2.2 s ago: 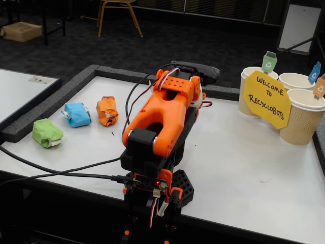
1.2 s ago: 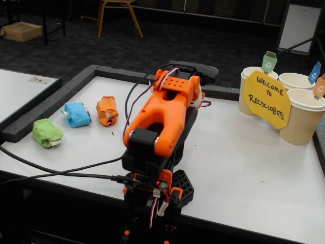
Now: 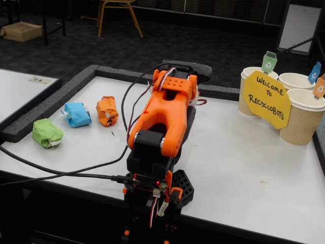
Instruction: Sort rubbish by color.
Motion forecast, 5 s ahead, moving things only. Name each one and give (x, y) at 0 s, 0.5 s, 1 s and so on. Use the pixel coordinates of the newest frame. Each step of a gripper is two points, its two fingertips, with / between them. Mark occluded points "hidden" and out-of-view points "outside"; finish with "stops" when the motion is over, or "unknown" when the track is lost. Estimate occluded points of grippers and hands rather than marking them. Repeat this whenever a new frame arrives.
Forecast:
gripper: (182, 128)/(182, 128) (183, 124)/(183, 124) (183, 120)/(183, 120) (184, 116)/(184, 116) (173, 101)/(173, 101) (142, 80)/(142, 78) (124, 71)/(123, 68) (104, 69)/(101, 66) (104, 90)/(98, 88) (106, 96)/(98, 95) (103, 101)/(92, 100)

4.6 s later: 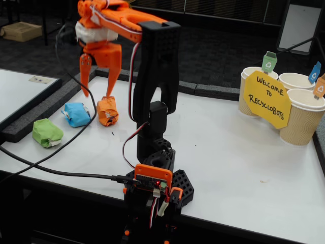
orange crumpled paper: (107, 111) (107, 111) (107, 111) (107, 111) (109, 111) (112, 108) (114, 98) (117, 88) (130, 79) (148, 79) (146, 76)
gripper: (106, 98)/(97, 97) (104, 97)/(93, 96) (118, 100)/(107, 100) (115, 101)/(102, 101) (122, 104)/(108, 103) (124, 110)/(113, 110) (121, 114)/(119, 113) (120, 96)/(118, 96) (134, 84)/(132, 83) (160, 84)/(158, 82) (156, 74)/(154, 72)

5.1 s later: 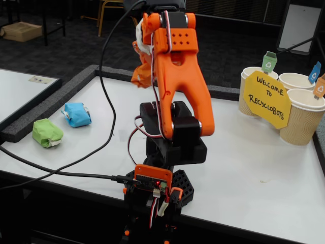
orange crumpled paper: (144, 75) hidden (198, 70) (219, 73) (220, 81) (222, 84) (234, 91) (245, 96) (262, 60) (273, 57) (298, 60)
gripper: (153, 76)/(152, 74) (172, 79)/(170, 77) (195, 77)/(194, 75) (214, 81)/(214, 79) (213, 87)/(213, 84) (216, 91)/(217, 88) (237, 102)/(238, 99) (241, 101)/(242, 98) (260, 63)/(261, 60) (263, 67)/(264, 64) (291, 60)/(293, 57)

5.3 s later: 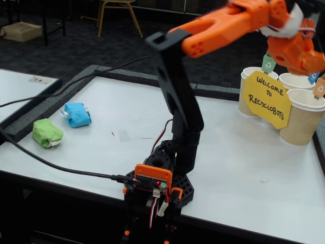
orange crumpled paper: (313, 63) (314, 70) (313, 75) (310, 77) (308, 88) (305, 99) (303, 108) stops
gripper: (305, 69)/(307, 67) (317, 77)/(318, 74) (315, 80)/(317, 75) (313, 81)/(318, 73) (306, 83)/(309, 79) (219, 39)/(219, 39) (174, 53)/(174, 53) (145, 48)/(145, 48) (107, 70)/(107, 70) (85, 116)/(85, 116) (79, 111)/(73, 110)

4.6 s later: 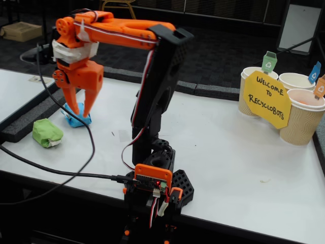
blue crumpled paper: (77, 114) (77, 114) (77, 114) (77, 114) (77, 114) (80, 111) (86, 102) (92, 93) (115, 78) (143, 62) (174, 50)
gripper: (83, 117)/(83, 117) (81, 109)/(74, 107) (80, 98)/(73, 98) (84, 101)/(70, 101) (90, 110)/(74, 110) (92, 115)/(75, 116) (90, 121)/(85, 121) (95, 109)/(91, 109) (118, 72)/(114, 71) (145, 66)/(141, 64) (181, 58)/(179, 54)

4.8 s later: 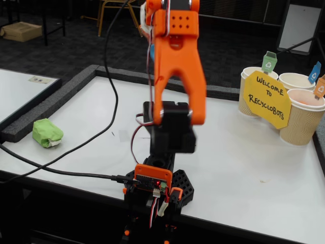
blue crumpled paper: (159, 52) (197, 47) (224, 46) (236, 53) (244, 60) (246, 61) (244, 55) (255, 52) (283, 51) (312, 50) (299, 50)
gripper: (166, 58)/(163, 55) (200, 56)/(199, 52) (216, 58)/(216, 54) (230, 62)/(231, 57) (236, 70)/(237, 65) (240, 72)/(241, 67) (233, 66)/(234, 62) (250, 52)/(251, 48) (294, 41)/(296, 37) (301, 55)/(302, 51) (288, 55)/(290, 51)

